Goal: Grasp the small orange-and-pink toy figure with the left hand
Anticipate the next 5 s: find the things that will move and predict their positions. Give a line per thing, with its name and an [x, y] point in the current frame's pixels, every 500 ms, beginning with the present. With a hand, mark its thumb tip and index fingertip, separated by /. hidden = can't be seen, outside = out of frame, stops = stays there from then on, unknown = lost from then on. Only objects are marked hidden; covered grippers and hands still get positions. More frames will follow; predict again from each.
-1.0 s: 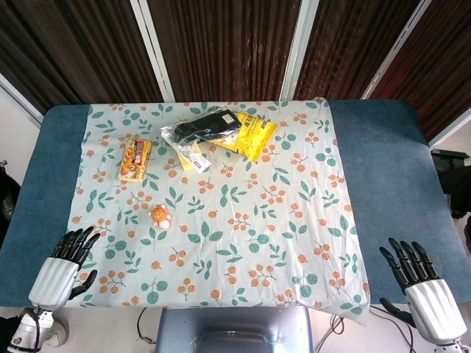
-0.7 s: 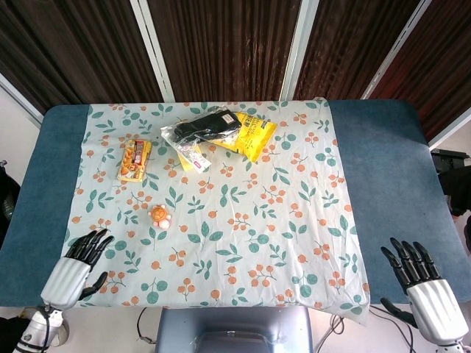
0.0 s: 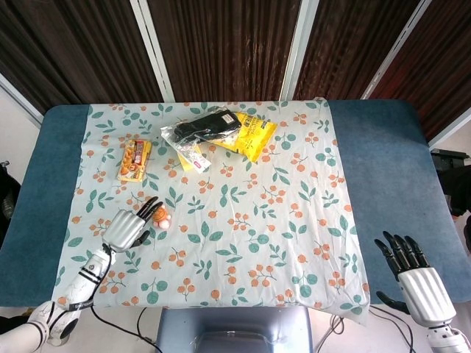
orange-and-pink toy turtle: [160, 216] [160, 217] [162, 221] [164, 223] [168, 221] [169, 221] [167, 222] [164, 230] stops
left robot hand: [148, 232]/[162, 203] [150, 229]/[163, 206] [153, 228]/[162, 211] [155, 227]/[164, 211] [156, 230]/[169, 207] [163, 235]/[179, 211] [160, 235]/[175, 213] [158, 235]/[167, 219] [159, 233]/[166, 218] [158, 235]/[172, 209] [139, 242]/[153, 212]

